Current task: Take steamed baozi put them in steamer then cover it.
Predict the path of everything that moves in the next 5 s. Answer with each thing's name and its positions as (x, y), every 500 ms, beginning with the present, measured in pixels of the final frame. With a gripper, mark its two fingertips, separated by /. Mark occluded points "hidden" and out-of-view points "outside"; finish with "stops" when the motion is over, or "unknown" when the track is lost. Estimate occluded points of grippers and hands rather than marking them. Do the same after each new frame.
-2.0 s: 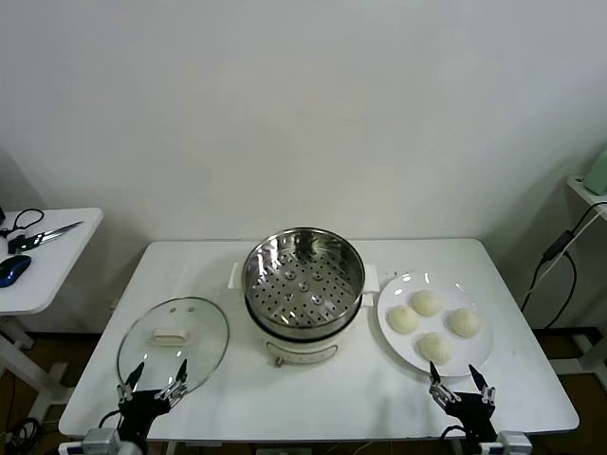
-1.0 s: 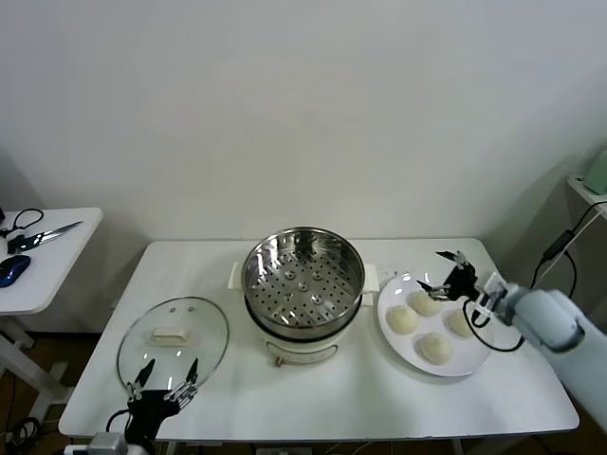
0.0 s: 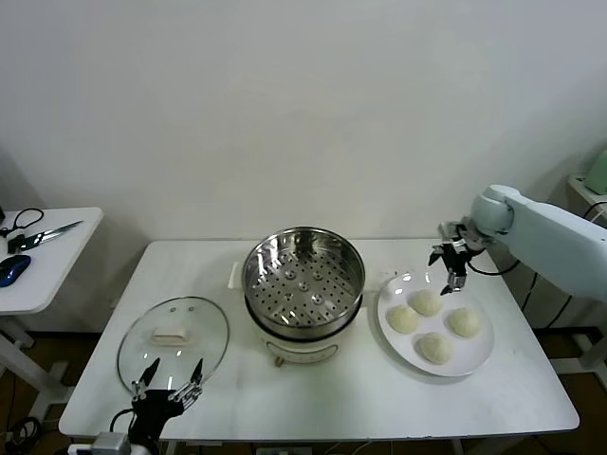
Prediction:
white baozi: (426, 302) (426, 302) (425, 301) (423, 298) (415, 248) (356, 212) (317, 240) (305, 254) (302, 256) stops
robot's right gripper: (434, 275)/(443, 304) (432, 290)/(439, 319) (428, 290)/(433, 317) (425, 287)/(430, 308) (401, 213)/(415, 235) (322, 208)/(350, 219) (297, 250)/(323, 253) (294, 254)/(318, 257) (291, 255)/(317, 259) (295, 239)/(329, 246) (373, 220)/(403, 246)

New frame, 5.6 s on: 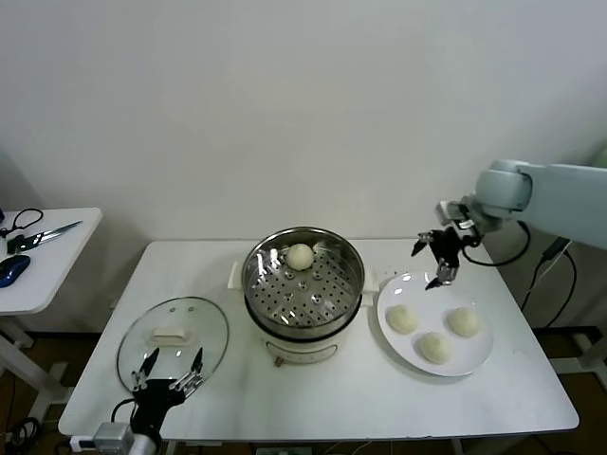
white baozi: (402, 318) (402, 318) (402, 318) (406, 306) (411, 286) (363, 263) (307, 249) (279, 271) (272, 280) stops
robot's right gripper: (417, 270)/(427, 304) (412, 294)/(418, 325) (407, 303)/(410, 333) (406, 305)/(408, 329) (415, 266)/(419, 290) (361, 215)/(367, 243) (296, 246)/(302, 274) (277, 261)/(282, 287) (271, 263)/(277, 292) (322, 231)/(333, 263) (426, 266)/(439, 301)

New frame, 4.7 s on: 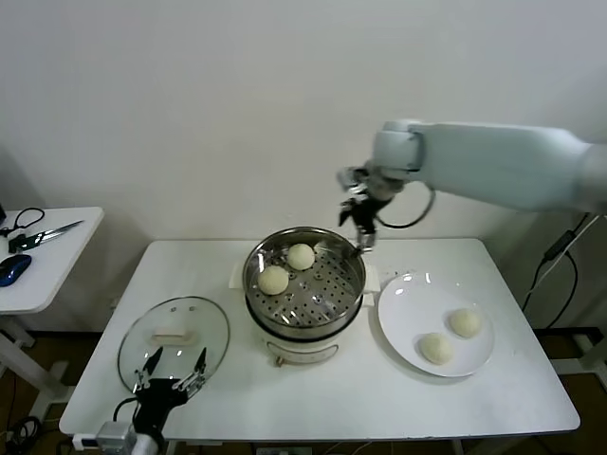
white baozi: (435, 348) (435, 348) (435, 348) (432, 326) (428, 298) (425, 271) (361, 249) (315, 274) (303, 305) (301, 314) (301, 314)
robot's right gripper: (376, 230)/(388, 264) (436, 290)/(449, 325) (439, 319)/(449, 354) (436, 328)/(445, 363) (433, 333)/(440, 358) (421, 258)/(434, 283) (335, 219)/(364, 236) (294, 283)/(326, 289) (289, 312)/(319, 317) (288, 297)/(325, 304) (367, 217)/(398, 241)

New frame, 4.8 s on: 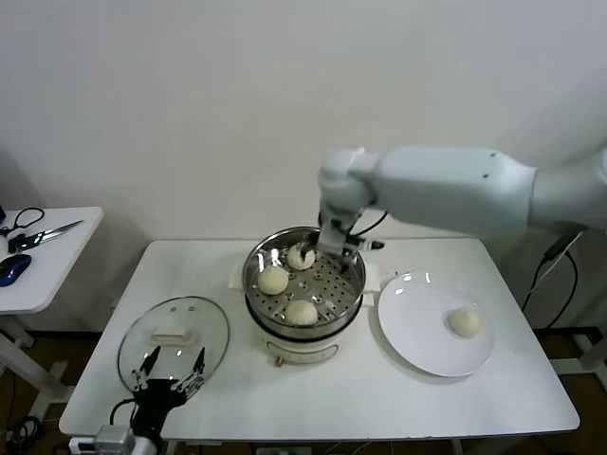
white baozi: (464, 322) (464, 322) (464, 322) (464, 322) (455, 305) (442, 275) (428, 246) (381, 248) (326, 259) (326, 271) (325, 282)
robot's right gripper: (319, 247)/(354, 262) (433, 231)/(455, 261) (469, 280)/(483, 312) (467, 303)/(477, 334) (462, 308)/(471, 338) (459, 302)/(468, 327) (427, 241)/(437, 266) (350, 217)/(359, 245) (324, 251)/(331, 278) (326, 268)/(332, 295) (326, 258)/(333, 292)

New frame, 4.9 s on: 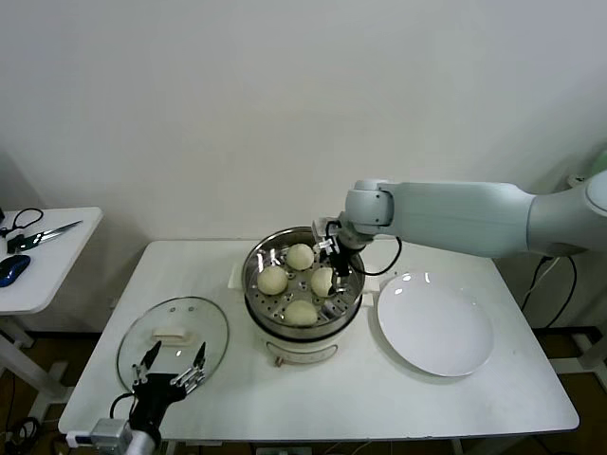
glass lid with white handle: (173, 348) (173, 348) (173, 348) (173, 348) (173, 348) (173, 348) (173, 348) (173, 348) (171, 347) (166, 344) (154, 326)
robot's left gripper: (161, 340)/(204, 341) (151, 335)/(195, 335) (141, 319)/(185, 322) (130, 302)/(174, 310) (114, 296)/(152, 315) (131, 323)/(148, 343) (146, 330)/(157, 350) (152, 316)/(161, 335) (158, 315)/(164, 329) (161, 322)/(162, 324) (144, 305)/(145, 306)
robot's right gripper: (325, 262)/(332, 295) (332, 210)/(326, 243) (411, 174)/(386, 198) (476, 220)/(442, 234) (492, 302)/(454, 307) (496, 334)/(457, 334) (498, 349)/(459, 346) (497, 356)/(457, 353) (493, 361)/(453, 358) stops

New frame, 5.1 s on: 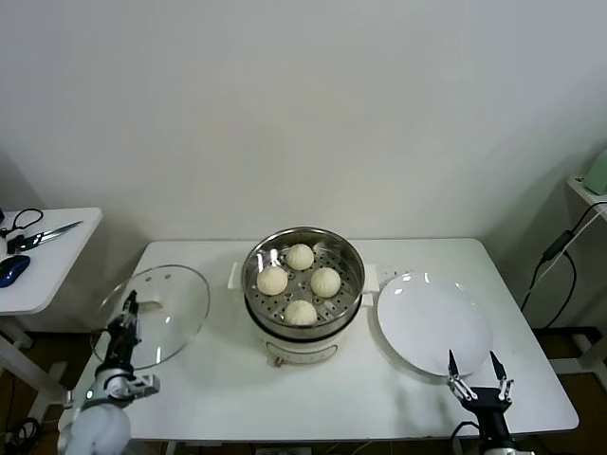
glass lid with white handle: (150, 318) (169, 278) (211, 266) (257, 269) (302, 272) stops
robot's left gripper: (138, 296)/(140, 298) (138, 250)/(140, 253) (195, 222)/(197, 225) (266, 223)/(267, 226) (296, 236)/(296, 238) (296, 242)/(296, 245) (293, 243)/(293, 246) (293, 246)/(293, 248) (298, 244)/(302, 259) (268, 238)/(283, 266) (210, 238)/(249, 259)
robot's right gripper: (489, 358)/(448, 356) (484, 347)/(443, 346) (472, 346)/(433, 346) (475, 345)/(436, 345) (480, 347)/(441, 346) (482, 349)/(443, 347) (482, 349)/(442, 348) (482, 347)/(442, 346) (479, 344)/(439, 343) (473, 340)/(433, 338) (470, 340)/(430, 337)

